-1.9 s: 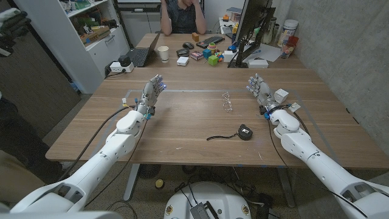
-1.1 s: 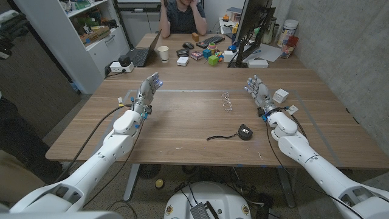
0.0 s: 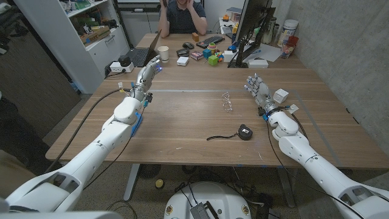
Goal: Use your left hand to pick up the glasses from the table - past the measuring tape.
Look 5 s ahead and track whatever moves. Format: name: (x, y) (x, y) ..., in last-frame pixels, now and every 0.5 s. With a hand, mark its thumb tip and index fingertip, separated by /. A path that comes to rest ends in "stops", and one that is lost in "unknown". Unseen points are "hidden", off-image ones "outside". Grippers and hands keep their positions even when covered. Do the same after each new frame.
left robot hand: (161, 68)/(159, 56) (165, 60)/(166, 48) (170, 47)/(168, 39) (175, 42)/(173, 31) (181, 36)/(178, 22) (190, 31)/(186, 14) (198, 28)/(198, 7) (212, 27)/(213, 3) (224, 30)/(230, 5) (231, 35)/(243, 10) (230, 46)/(243, 23)

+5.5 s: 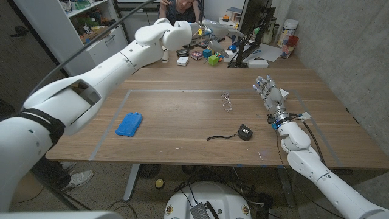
left robot hand: (228, 57)/(244, 36) (223, 62)/(241, 46) (226, 72)/(244, 57) (227, 78)/(246, 64) (227, 84)/(246, 71) (227, 89)/(245, 78) (226, 92)/(243, 83) (224, 95)/(241, 87) (222, 98)/(238, 92) (219, 101)/(234, 96) (218, 104)/(229, 102)
right robot hand: (254, 86)/(258, 77) (255, 86)/(260, 77) (256, 86)/(261, 77) (257, 85)/(262, 76) (257, 82)/(262, 72) (257, 78)/(262, 69) (257, 77)/(262, 68) (257, 76)/(262, 67) stops

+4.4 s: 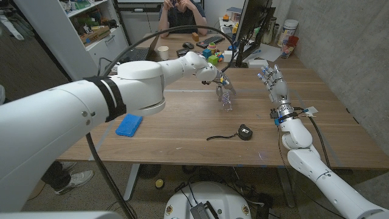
clear-framed glasses: (227, 102) (227, 102) (229, 102) (226, 98) (224, 95) (226, 94) (228, 92) (230, 90) (231, 87) (232, 82) (233, 77)
left robot hand: (219, 100)/(235, 94) (218, 105)/(230, 102) (218, 103)/(227, 102) (218, 101)/(222, 100) (217, 100)/(220, 98) (217, 98)/(221, 95) (218, 95)/(223, 92) (219, 93)/(225, 89) (221, 91)/(226, 86) (221, 88)/(226, 82) (222, 84)/(228, 78)

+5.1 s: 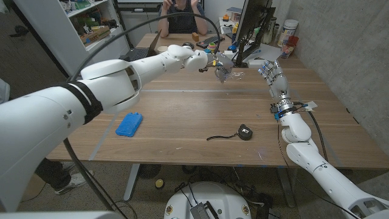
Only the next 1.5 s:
clear-framed glasses: (233, 76) (236, 69) (238, 63) (239, 58)
left robot hand: (222, 83)/(228, 77) (225, 77)/(230, 71) (227, 73)/(232, 65) (229, 69)/(233, 61)

